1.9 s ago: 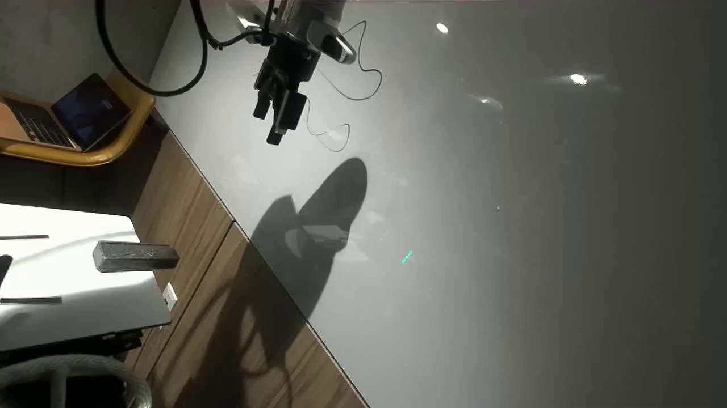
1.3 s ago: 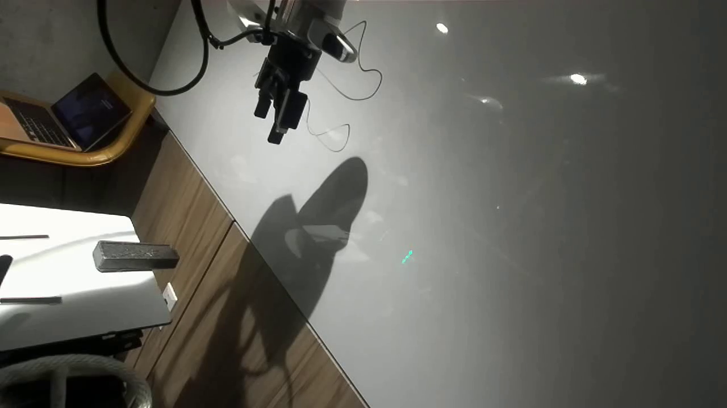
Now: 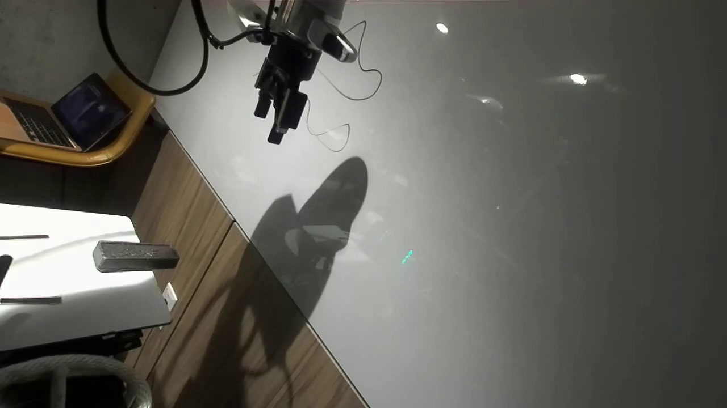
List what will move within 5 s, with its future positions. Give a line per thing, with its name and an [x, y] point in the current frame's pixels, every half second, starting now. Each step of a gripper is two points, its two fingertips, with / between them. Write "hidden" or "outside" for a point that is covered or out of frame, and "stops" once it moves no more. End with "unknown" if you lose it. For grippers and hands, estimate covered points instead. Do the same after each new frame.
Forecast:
gripper: [273, 142]/[260, 119] [254, 149]/[240, 128] [207, 181]/[197, 162] [170, 218]/[162, 193] [151, 241]/[140, 214] [149, 254]/[141, 225] [134, 259]/[123, 232] [134, 261]/[121, 235] [142, 263]/[130, 237] [135, 267]/[124, 243] [131, 265]/[124, 250]

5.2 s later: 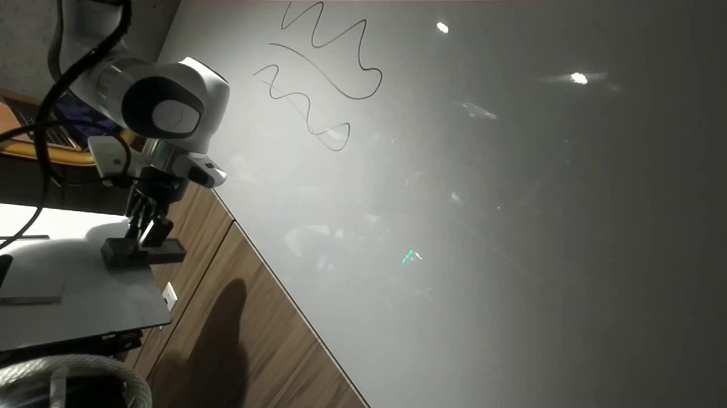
black whiteboard eraser: [143, 253] [211, 168] [244, 68] [275, 11] [294, 3] [292, 4] [286, 10] [302, 20] [340, 35] [381, 59] [379, 70]
gripper: [138, 259]/[131, 244] [214, 171]/[201, 162] [249, 72]/[233, 66] [279, 11]/[263, 10] [305, 6]/[291, 9] [298, 8]/[284, 10] [290, 16]/[277, 18] [305, 31]/[292, 34] [344, 43]/[330, 48] [392, 71]/[377, 75] [380, 85]/[366, 84]

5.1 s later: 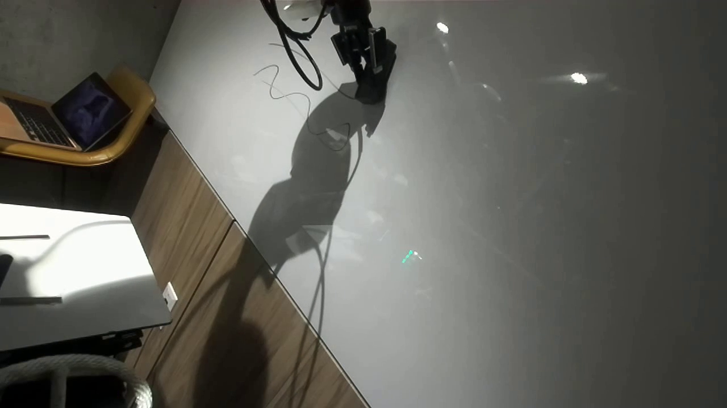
black whiteboard eraser: [376, 71] [366, 67] [355, 75] [343, 84] [324, 81] [300, 65] [274, 49] [260, 45] [257, 57] [257, 85] [275, 104]
gripper: [378, 85]/[363, 83] [370, 78]/[355, 77] [362, 87]/[346, 86] [351, 97]/[335, 96] [328, 95]/[312, 96] [306, 76]/[291, 77] [277, 58]/[262, 57] [263, 59]/[249, 57] [262, 65]/[248, 61] [259, 102]/[245, 98] [277, 119]/[263, 117]

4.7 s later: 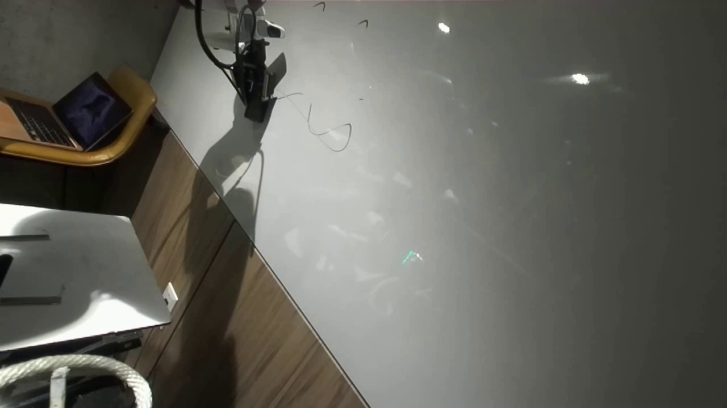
black whiteboard eraser: [261, 95] [288, 111] [336, 135] [371, 141] [340, 100] [315, 74] [292, 72] [270, 71] [253, 66] [275, 45] [303, 21]
gripper: [264, 110]/[251, 107] [293, 126]/[279, 125] [340, 151]/[325, 150] [388, 175]/[371, 172] [343, 126]/[328, 124] [319, 85]/[305, 84] [297, 90]/[283, 88] [269, 85]/[256, 83] [255, 81]/[241, 78] [258, 76]/[243, 72] [294, 38]/[279, 36]

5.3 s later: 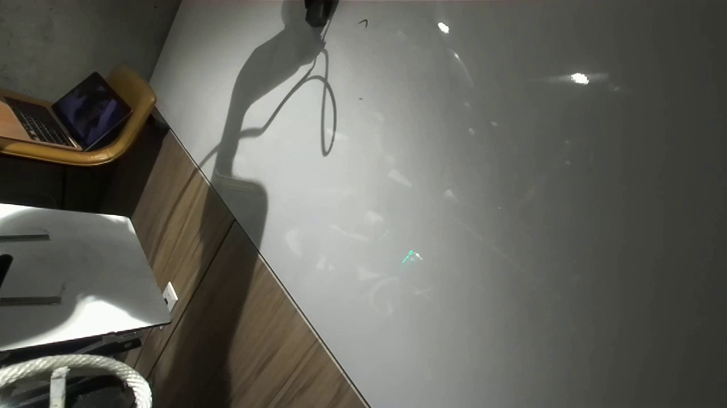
black whiteboard eraser: [321, 5] [364, 3] [374, 27] [364, 31] [353, 34] [347, 21] [331, 6] [299, 19] [279, 41] [265, 73] [252, 102]
gripper: [328, 8]/[312, 9] outside/[356, 2] [382, 42]/[364, 41] [370, 107]/[353, 103] [357, 103]/[341, 99] [352, 30]/[335, 30] [342, 8]/[325, 9] [301, 32]/[285, 32] [288, 49]/[273, 47] [268, 86]/[253, 83] [256, 118]/[241, 114]

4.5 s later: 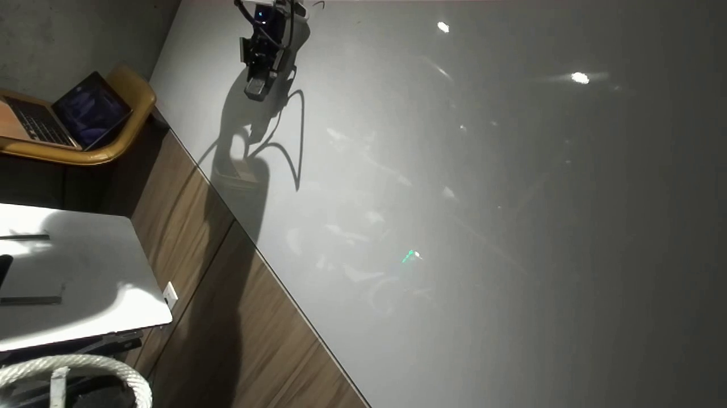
black whiteboard eraser: [264, 76] [251, 104] [219, 109] [194, 108] [271, 35] [307, 27] [310, 23] [305, 21] [300, 19] [300, 16] [327, 10]
gripper: [268, 88]/[252, 85] [253, 119]/[237, 115] [193, 133]/[178, 127] [196, 119]/[180, 114] [279, 46]/[262, 45] [316, 46]/[299, 45] [317, 38]/[301, 38] [327, 9]/[311, 11] [317, 17]/[301, 19] [302, 28]/[286, 30] [338, 13]/[321, 18]

